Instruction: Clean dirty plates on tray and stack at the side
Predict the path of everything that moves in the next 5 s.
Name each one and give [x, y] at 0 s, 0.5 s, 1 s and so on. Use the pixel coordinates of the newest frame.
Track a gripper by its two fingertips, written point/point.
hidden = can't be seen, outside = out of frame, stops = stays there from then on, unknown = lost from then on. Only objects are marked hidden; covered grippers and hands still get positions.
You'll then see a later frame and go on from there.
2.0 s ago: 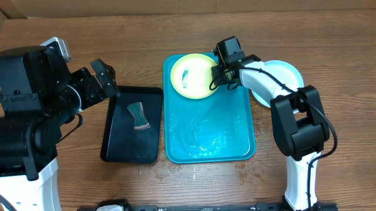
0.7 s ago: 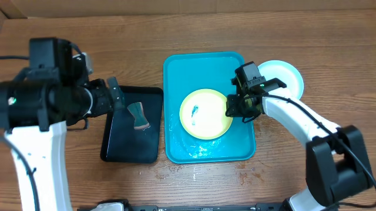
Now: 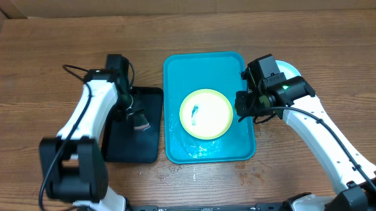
green sponge: [139, 116] [140, 119] [136, 119] [137, 126] [139, 82] [183, 88] [204, 121] [193, 117] [200, 127] [198, 123] [198, 115]
robot's left gripper: [129, 116]/[142, 111] [140, 119]/[141, 119] [136, 116]/[136, 116] [136, 122]/[136, 122] [141, 76]/[141, 76] [187, 86]/[188, 86] [205, 118]/[205, 118] [196, 112]/[196, 112] [218, 125]/[218, 125] [184, 121]/[184, 121] [201, 106]/[202, 106]
robot's right gripper: [236, 108]/[244, 108] [237, 107]/[245, 107] [246, 103]/[255, 104] [237, 114]/[246, 114] [232, 114]/[240, 114] [234, 117]/[234, 117] [235, 118]/[235, 118] stops

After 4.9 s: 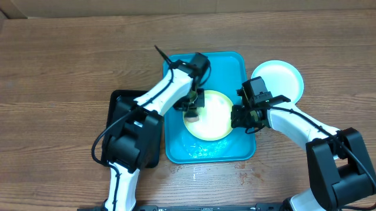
yellow plate: [209, 115] [210, 117] [210, 118] [209, 118] [209, 118] [186, 111] [147, 98] [133, 111] [130, 112] [133, 110] [133, 110]
green sponge: [192, 113] [222, 125] [196, 127] [177, 110] [154, 119] [145, 122] [145, 120] hidden hidden hidden hidden
robot's left gripper: [192, 109]/[192, 109] [226, 124]/[226, 124] [193, 126]/[193, 126] [174, 104]/[175, 104] [138, 113]/[143, 111] [128, 110]/[138, 106] [73, 73]/[100, 58] [60, 84]/[96, 67] [60, 82]/[95, 64] stops
robot's right gripper: [235, 121]/[235, 121] [236, 120]/[236, 120] [236, 121]/[236, 121] [235, 121]/[235, 121] [235, 121]/[235, 121] [239, 120]/[239, 120] [178, 88]/[178, 88] [160, 104]/[160, 104] stops

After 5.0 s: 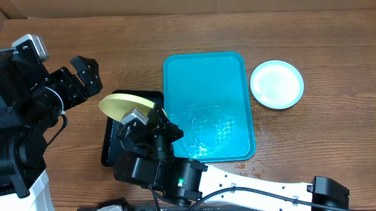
yellow plate: [133, 110] [163, 79] [221, 63] [280, 75] [277, 84] stops
robot's left gripper: [60, 81]/[95, 63] [60, 81]/[95, 63] [60, 81]/[95, 63] [60, 81]/[95, 63] [61, 81]/[95, 63] [61, 81]/[95, 63] [61, 81]/[95, 63] [61, 81]/[95, 63] [61, 81]/[95, 63] [61, 81]/[95, 63] [56, 88]/[94, 70]
robot's right gripper: [161, 106]/[161, 106] [176, 90]/[176, 90] [275, 59]/[275, 59] [295, 92]/[299, 96] [255, 70]/[280, 72] [250, 115]/[280, 103] [274, 109]/[307, 105] [269, 122]/[298, 118] stops

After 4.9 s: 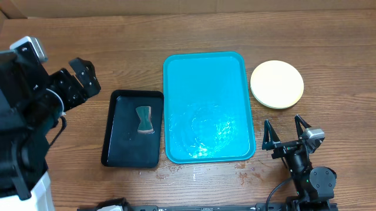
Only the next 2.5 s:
robot's left gripper: [55, 85]/[91, 66] [77, 100]/[114, 94] [97, 123]/[129, 121] [106, 126]/[134, 122] stops

